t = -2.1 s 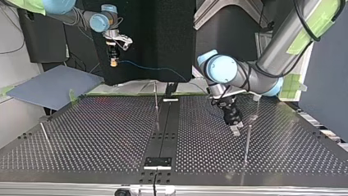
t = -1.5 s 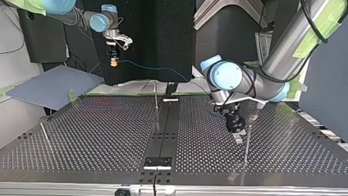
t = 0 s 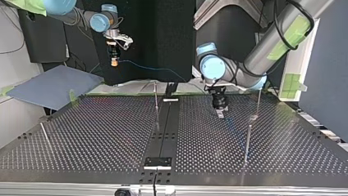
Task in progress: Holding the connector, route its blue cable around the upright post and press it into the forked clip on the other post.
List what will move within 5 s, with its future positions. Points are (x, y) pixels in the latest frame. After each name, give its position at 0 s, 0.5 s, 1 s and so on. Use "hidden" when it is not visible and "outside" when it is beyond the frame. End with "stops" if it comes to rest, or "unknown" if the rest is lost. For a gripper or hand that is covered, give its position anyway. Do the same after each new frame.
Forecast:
robot's left gripper: (223, 113) (218, 106) (215, 102) (213, 100) (209, 96) (199, 92) (196, 83) (190, 82) (183, 79) (177, 76) (171, 78)

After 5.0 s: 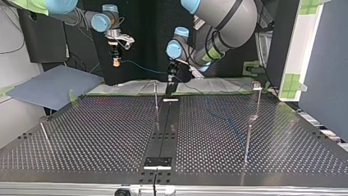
robot's left gripper: (171, 78) (164, 78) (165, 77) (163, 76) (163, 73) (166, 75) stops
robot's right gripper: (117, 62) (118, 62) (120, 65) (123, 65) (127, 64) stops

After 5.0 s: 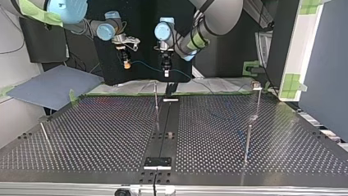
blue cable with connector: (209, 96) (209, 96) (208, 97) (208, 98) (209, 100) (209, 101) (209, 102) (208, 102) stops
robot's left gripper: (166, 75) (165, 75) (166, 79) (168, 84) (171, 86) (173, 89) (175, 91) (175, 94) (175, 98) (175, 101) (175, 102)
robot's right gripper: (128, 64) (125, 68) (123, 70) (123, 73) (122, 75) (121, 76) (121, 80) (117, 83) (114, 86) (111, 89) (106, 92)

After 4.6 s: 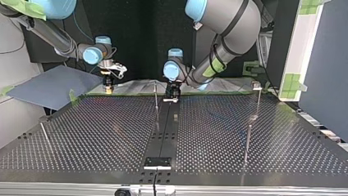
robot's left gripper: (175, 101) (176, 102) (176, 101) (176, 94) (173, 90) (168, 86) (164, 79) (160, 79) (156, 77) (155, 76) (158, 74)

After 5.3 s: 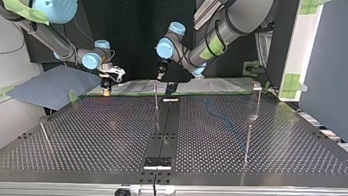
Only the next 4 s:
robot's left gripper: (160, 75) (160, 75) (160, 74) (160, 72) (167, 69) (170, 64) (172, 60) (179, 52) (182, 49)

